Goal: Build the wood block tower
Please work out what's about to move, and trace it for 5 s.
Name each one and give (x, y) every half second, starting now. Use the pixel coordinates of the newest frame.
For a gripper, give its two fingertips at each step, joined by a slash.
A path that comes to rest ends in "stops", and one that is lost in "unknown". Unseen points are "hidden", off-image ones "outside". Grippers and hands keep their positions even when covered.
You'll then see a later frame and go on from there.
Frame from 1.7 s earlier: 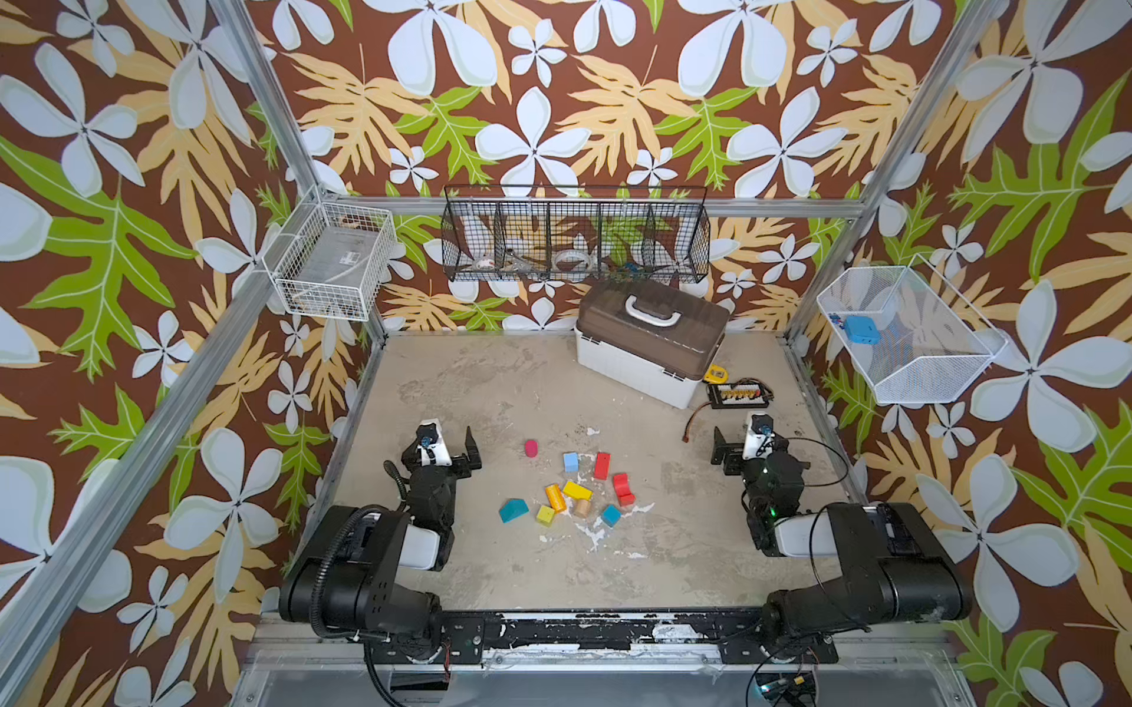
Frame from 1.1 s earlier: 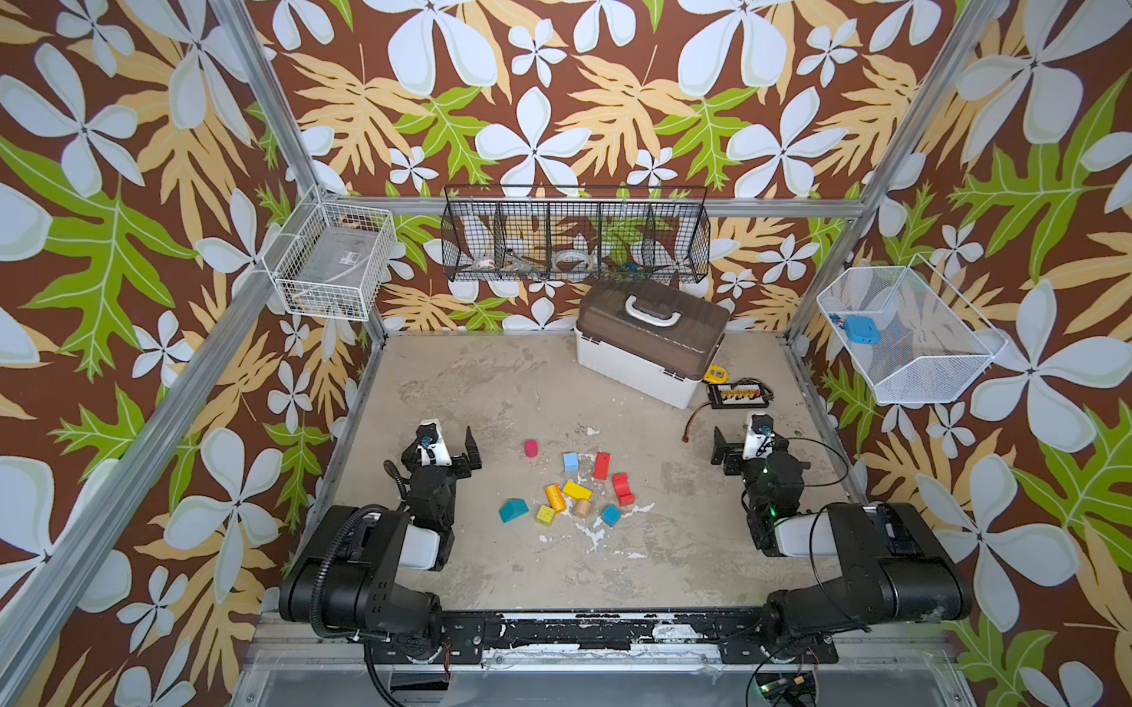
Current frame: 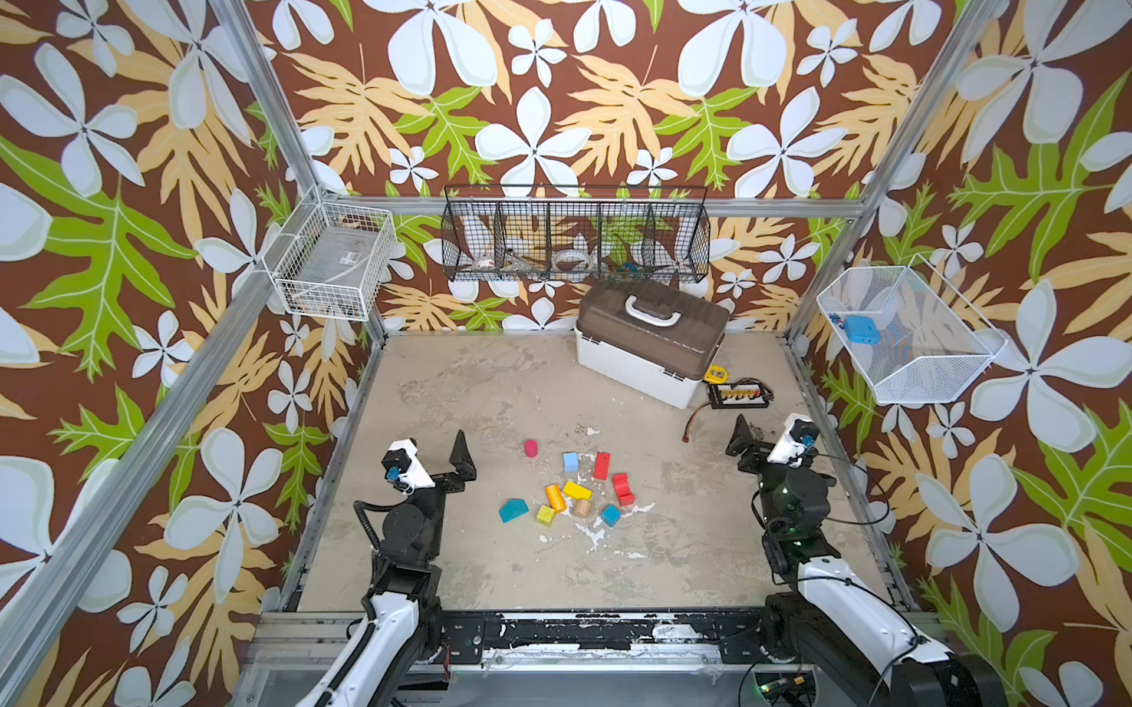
robot's left gripper: (414, 439)/(461, 432) (408, 463)/(446, 442) (416, 459)/(454, 437) stops
robot's right gripper: (740, 417)/(787, 426) (747, 421)/(788, 443) (710, 429)/(749, 448) (630, 481)/(661, 485) (608, 502)/(633, 502) (589, 511)/(613, 510) (587, 517)/(622, 514) (605, 518)/(639, 517) (630, 515)/(658, 519) (627, 512)/(659, 514) (614, 510)/(646, 508)

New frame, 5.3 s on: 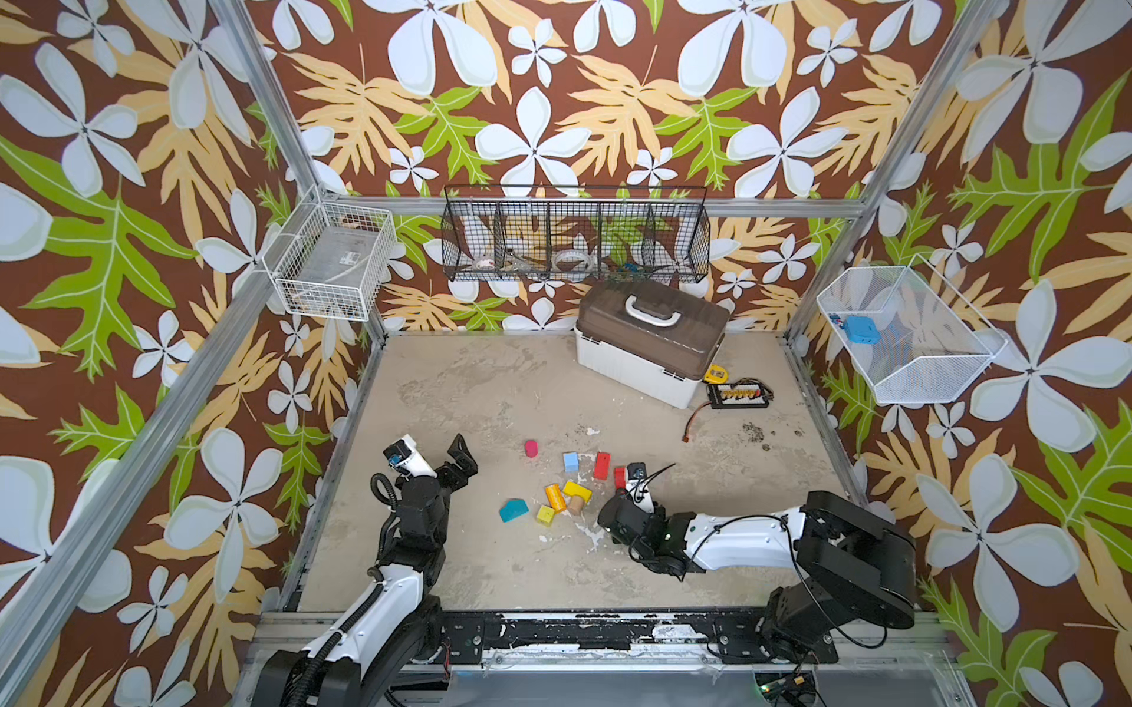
robot's left gripper: (421, 456)/(459, 436) (421, 456)/(459, 436) (421, 456)/(459, 436) (422, 457)/(460, 437) (422, 456)/(460, 436) (431, 452)/(469, 436) (456, 461)/(491, 448) (497, 472)/(519, 458) (458, 440)/(495, 439) (464, 462)/(501, 460) (464, 462)/(501, 460)
robot's right gripper: (617, 506)/(637, 505) (624, 500)/(633, 499) (616, 486)/(626, 486) (626, 494)/(635, 495) (618, 492)/(647, 492) (586, 464)/(620, 462) (550, 467)/(575, 460) (556, 468)/(580, 460) (559, 466)/(579, 459) (558, 462)/(570, 458) (579, 460)/(589, 459)

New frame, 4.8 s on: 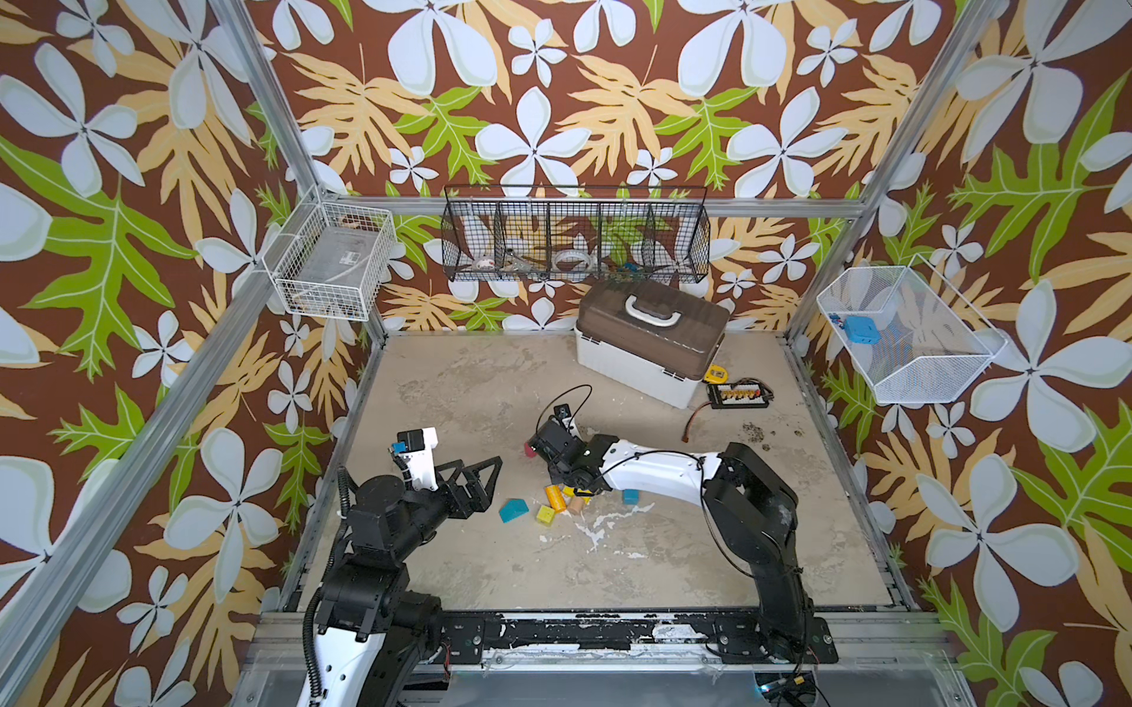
robot's left gripper: (465, 462)/(501, 460) (464, 462)/(500, 460) (464, 462)/(500, 461) (464, 462)/(500, 460) (464, 462)/(500, 460) (458, 456)/(496, 453) (480, 464)/(506, 455) (517, 454)/(538, 451) (545, 487)/(589, 487) (557, 486)/(595, 489) (566, 486)/(601, 492)
robot's right gripper: (564, 457)/(574, 455) (598, 479)/(609, 478) (599, 490)/(610, 490) (607, 497)/(618, 496) (606, 496)/(622, 496) (613, 488)/(631, 488) (672, 487)/(686, 490) (668, 491)/(681, 492) (663, 490)/(672, 491) (657, 496)/(663, 496) (648, 495)/(652, 495)

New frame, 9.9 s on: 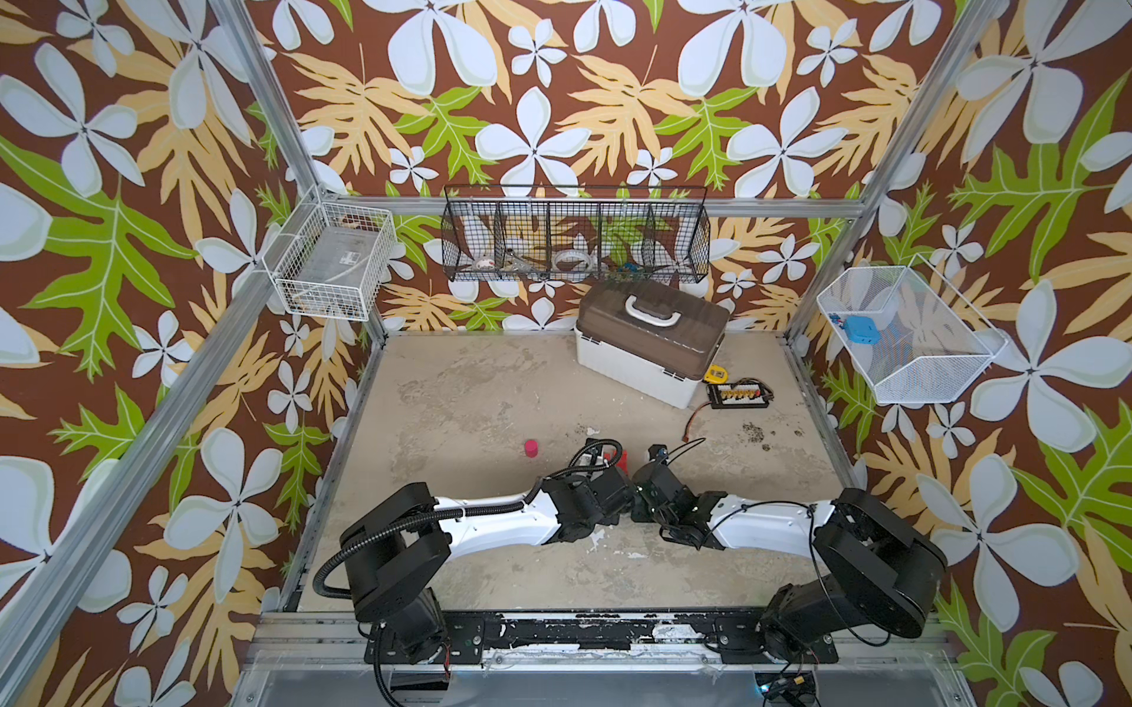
robot's left gripper: (572, 488)/(612, 496) (572, 488)/(612, 496) (569, 486)/(610, 493) (480, 457)/(529, 446) (438, 469)/(486, 451) (432, 474)/(479, 453) stops
robot's right gripper: (637, 496)/(642, 496) (635, 496)/(640, 496) (634, 495)/(638, 495) (648, 473)/(667, 475) (654, 477)/(688, 481) (636, 479)/(663, 480) (607, 465)/(632, 464) (570, 480)/(590, 472) (566, 488)/(585, 479) (566, 484)/(587, 474) (619, 481)/(633, 478)

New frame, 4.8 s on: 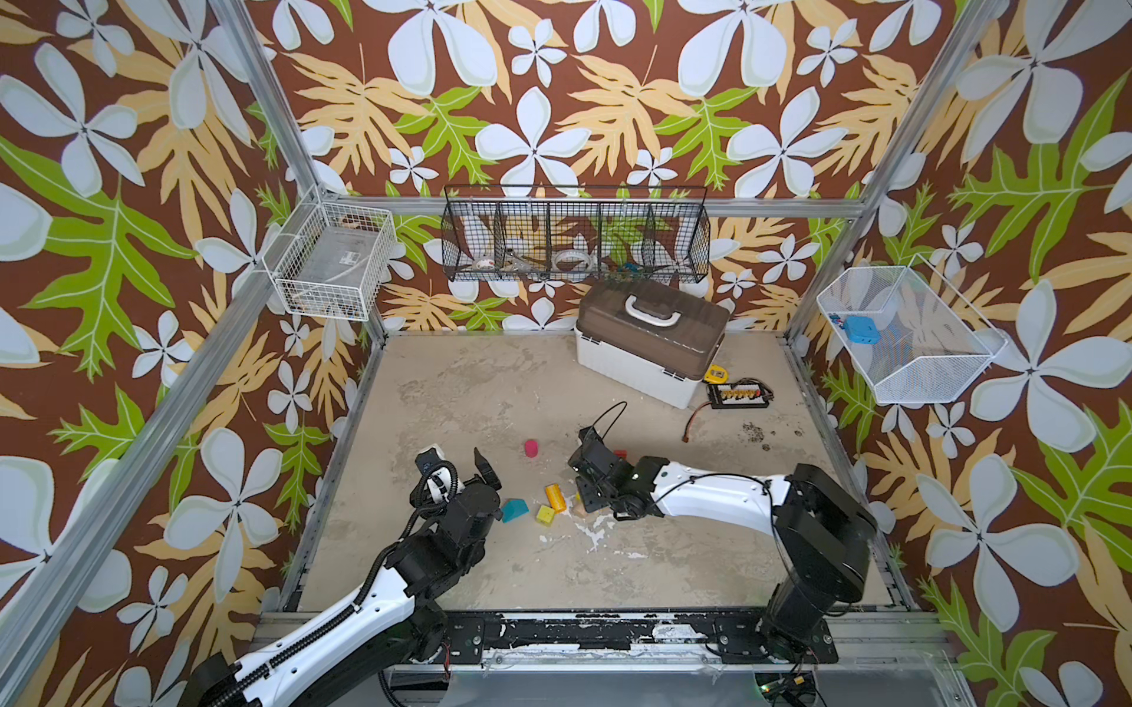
robot's right gripper: (583, 486)/(603, 479) (657, 486)/(668, 486) (630, 494)/(636, 493) (634, 497)/(646, 496) (626, 502)/(639, 501) (589, 501)/(601, 498) (570, 516)/(587, 510) (555, 520)/(568, 515) (545, 515)/(557, 510) (570, 494)/(588, 487) (573, 495)/(592, 485)

